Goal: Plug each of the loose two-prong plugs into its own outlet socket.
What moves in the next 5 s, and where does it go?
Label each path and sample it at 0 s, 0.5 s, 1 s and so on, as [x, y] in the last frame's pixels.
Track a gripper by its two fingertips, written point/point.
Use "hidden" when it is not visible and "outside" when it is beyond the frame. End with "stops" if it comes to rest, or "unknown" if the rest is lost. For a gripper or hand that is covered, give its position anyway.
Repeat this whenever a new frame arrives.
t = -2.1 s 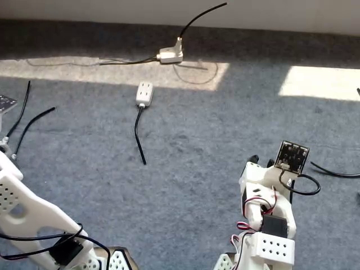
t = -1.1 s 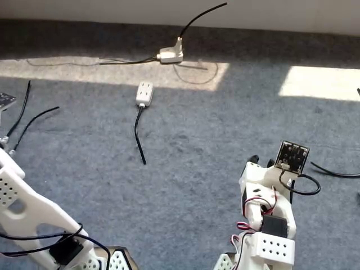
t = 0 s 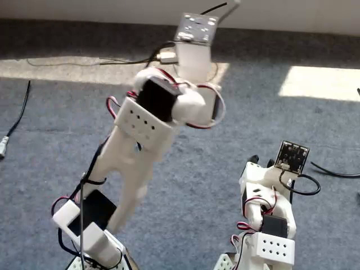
white two-prong plug with black cord: [204, 82] [226, 101] [220, 101] [220, 101] [220, 103] [216, 106] [222, 114] [224, 117] [219, 113] [218, 118] [225, 122]
left gripper: [197, 84]/[209, 86] [223, 103]/[234, 104] [218, 102]/[228, 100] [218, 103]/[227, 100] [218, 104]/[227, 101] [215, 107]/[224, 104] [220, 114]/[229, 112] [223, 117]/[232, 115] [218, 114]/[227, 111] [216, 117]/[225, 113] [224, 121]/[232, 117]
right gripper: [255, 156]/[272, 160] [255, 157]/[271, 161] [255, 157]/[271, 161] [246, 155]/[259, 158] [231, 152]/[238, 153] [221, 138]/[226, 139] [228, 134]/[233, 135] [238, 131]/[243, 132] [247, 128]/[253, 128] [259, 126]/[265, 127] [268, 132]/[273, 132]

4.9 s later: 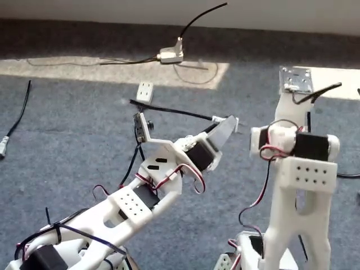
white two-prong plug with black cord: [226, 122] [222, 120] [214, 116] [210, 111] [222, 119] [191, 105] [166, 91] [153, 80] [145, 80] [142, 82] [141, 84]
left gripper: [224, 121]/[233, 117] [220, 120]/[228, 116] [213, 113]/[221, 108] [209, 108]/[216, 103] [220, 117]/[227, 112] [190, 105]/[198, 100] [165, 90]/[172, 89] [150, 78]/[156, 84] [141, 77]/[145, 86] [140, 78]/[141, 88] [139, 80]/[140, 90]
right gripper: [272, 132]/[277, 132] [252, 133]/[257, 133] [242, 124]/[248, 123] [242, 116]/[247, 116] [272, 124]/[278, 125] [265, 169]/[270, 170] [257, 191]/[263, 192] [257, 192]/[262, 193] [256, 193]/[261, 194] stops

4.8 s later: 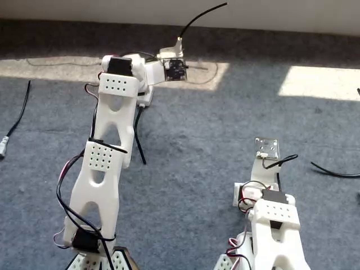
white two-prong plug with black cord: [141, 84] [141, 84] [141, 86] [142, 87] [143, 89] [135, 83] [126, 76] [118, 70] [92, 77] [65, 85] [56, 85]
left gripper: [139, 80]/[140, 90] [139, 80]/[140, 90] [140, 81]/[141, 91] [141, 82]/[141, 93] [142, 84]/[142, 94] [132, 79]/[135, 88] [122, 74]/[129, 82] [112, 70]/[122, 76] [87, 79]/[97, 81] [61, 89]/[71, 86] [53, 90]/[63, 86]
right gripper: [254, 194]/[259, 194] [254, 194]/[259, 194] [254, 194]/[259, 194] [254, 194]/[259, 194] [254, 194]/[259, 194] [254, 194]/[259, 194] [254, 194]/[259, 194] [254, 194]/[259, 194] [215, 162]/[224, 161] [175, 130]/[189, 129] [154, 114]/[170, 112]

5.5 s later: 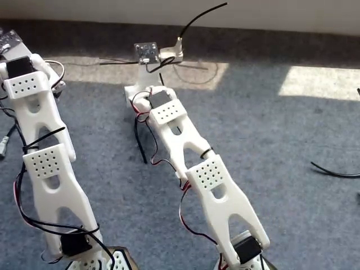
white two-prong plug with black cord: [52, 84] [53, 85] [53, 85] [54, 86] [59, 78] [78, 73] [104, 71] [105, 71] stops
white outlet socket with black cord: [141, 96] hidden hidden hidden hidden hidden [169, 118] [163, 122] [157, 126] [152, 130] [152, 130]
left gripper: [49, 89]/[59, 86] [49, 89]/[59, 86] [50, 90]/[60, 86] [51, 91]/[61, 87] [56, 83]/[66, 79] [75, 77]/[86, 74] [100, 75]/[111, 72] [102, 75]/[113, 72] stops
right gripper: [138, 102]/[155, 100] [142, 107]/[155, 104] [149, 115]/[160, 109] [155, 122]/[166, 113] [157, 123]/[167, 114] [165, 114]/[177, 105] [175, 101]/[189, 92] [172, 105]/[187, 95] [170, 109]/[185, 97] [165, 117]/[180, 103] [148, 140]/[164, 127]

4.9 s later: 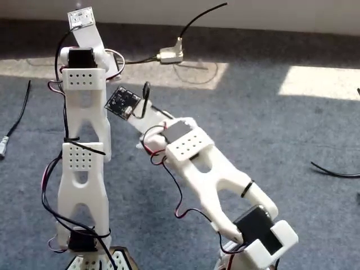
white two-prong plug with black cord: [108, 71] [106, 71] [106, 71] [117, 71] [145, 71] [173, 70] [183, 85] [171, 93] [164, 92] [166, 98] [167, 97]
white outlet socket with black cord: [152, 130] [153, 129] [163, 119] [169, 114] [171, 115] stops
left gripper: [104, 74]/[115, 72] [102, 74]/[113, 72] [102, 74]/[113, 72] [113, 73]/[124, 73] [140, 72]/[151, 74] [168, 70]/[177, 76] [178, 82]/[185, 91] [167, 91]/[174, 99] [159, 91]/[166, 98] [162, 96]/[168, 104] [163, 95]/[170, 103]
right gripper: [148, 141]/[164, 127] [151, 139]/[163, 129] [161, 128]/[171, 119] [176, 127]/[185, 120] [198, 143]/[207, 139] [220, 158]/[228, 157] [226, 161]/[233, 160] stops

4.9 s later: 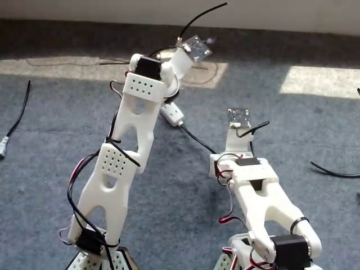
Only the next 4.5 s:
white two-prong plug with black cord: [166, 96] [171, 100] [167, 100] [166, 100] [167, 101] [168, 102] [169, 102] [168, 105] [159, 125] [156, 126]
white outlet socket with black cord: [173, 116] [173, 116] [173, 116] [173, 116] [173, 116] [173, 116] [173, 115] [172, 118] [163, 139] [161, 141]
left gripper: [162, 94]/[169, 102] [166, 98]/[173, 106] [163, 98]/[170, 106] [162, 98]/[169, 106] [163, 99]/[169, 107] [164, 100]/[171, 108] [164, 101]/[172, 108] [163, 103]/[170, 111] [155, 122]/[162, 129] [152, 123]/[158, 131]

